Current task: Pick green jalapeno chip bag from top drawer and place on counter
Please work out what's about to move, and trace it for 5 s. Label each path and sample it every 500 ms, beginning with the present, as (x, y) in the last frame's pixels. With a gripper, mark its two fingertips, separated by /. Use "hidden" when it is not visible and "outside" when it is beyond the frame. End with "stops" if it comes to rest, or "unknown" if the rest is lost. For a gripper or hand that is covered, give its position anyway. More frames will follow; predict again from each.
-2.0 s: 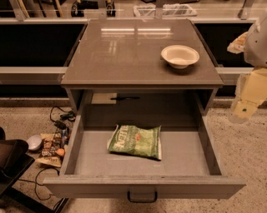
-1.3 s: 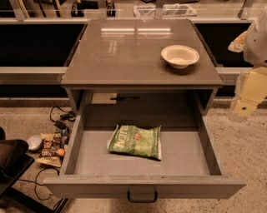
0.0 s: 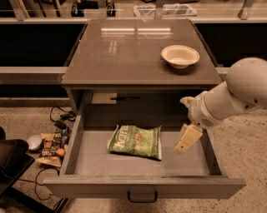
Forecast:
green jalapeno chip bag: (135, 142) (135, 142) (135, 142) (135, 141) (136, 141) (135, 142) (136, 141) (136, 141) (136, 141) (117, 117) (107, 101)
robot gripper: (177, 152)/(181, 100) (158, 159)/(166, 113) (149, 161)/(158, 120) (143, 161)/(153, 124) (138, 161)/(148, 128) (138, 158)/(145, 133) (139, 151)/(141, 141) (139, 151)/(142, 141) (139, 151)/(142, 141) (123, 127)/(125, 117) (113, 110)/(116, 100)

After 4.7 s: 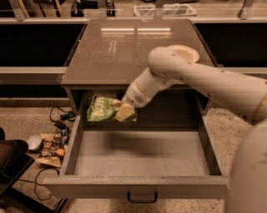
green jalapeno chip bag: (111, 109) (105, 96) (99, 83) (94, 48) (98, 32) (106, 27) (114, 35) (117, 47) (115, 51) (115, 51) (114, 52)
robot gripper: (117, 119)/(119, 109) (112, 105)/(114, 95) (106, 91)/(108, 81) (103, 57)/(106, 47) (107, 42)/(109, 33) (113, 36)/(115, 27) (120, 45)/(121, 36) (121, 55)/(123, 48) (118, 59)/(121, 51) (115, 60)/(120, 52) (113, 61)/(118, 53)

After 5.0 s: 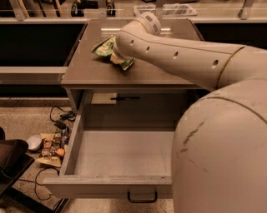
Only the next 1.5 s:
robot gripper: (113, 61)/(118, 53) (107, 60)/(118, 47) (101, 59)/(118, 41) (113, 30)/(127, 13)

